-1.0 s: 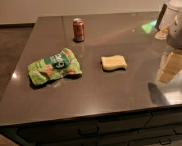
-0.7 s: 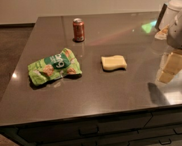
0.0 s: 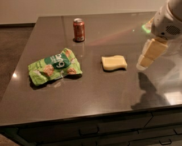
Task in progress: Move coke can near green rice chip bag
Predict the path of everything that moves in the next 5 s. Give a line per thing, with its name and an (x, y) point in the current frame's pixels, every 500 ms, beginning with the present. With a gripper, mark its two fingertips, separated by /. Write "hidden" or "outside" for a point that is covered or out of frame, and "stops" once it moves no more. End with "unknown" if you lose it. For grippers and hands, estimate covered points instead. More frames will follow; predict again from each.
robot gripper: (140, 68)/(146, 27) (124, 54)/(134, 19) (110, 44)/(123, 13) (99, 38)/(114, 11) (90, 34)/(105, 10) (85, 32)/(103, 10) (81, 31)/(100, 11) (78, 30)/(97, 12) (75, 29)/(95, 13) (72, 29)/(92, 14) (69, 30)/(88, 15)

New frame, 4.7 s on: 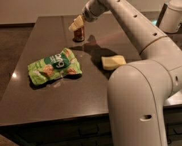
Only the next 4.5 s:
red coke can: (79, 30) (79, 30) (78, 31) (77, 31) (74, 31) (70, 32) (63, 37) (58, 41) (57, 43) (57, 44)
robot gripper: (71, 29)/(91, 14) (68, 31)/(87, 16) (69, 31)/(83, 20) (71, 30)/(78, 24) (69, 30)/(75, 24) (64, 32)/(71, 26) (58, 37)/(65, 30) (54, 41)/(60, 34) (53, 44)/(59, 36) (53, 46)/(59, 38)

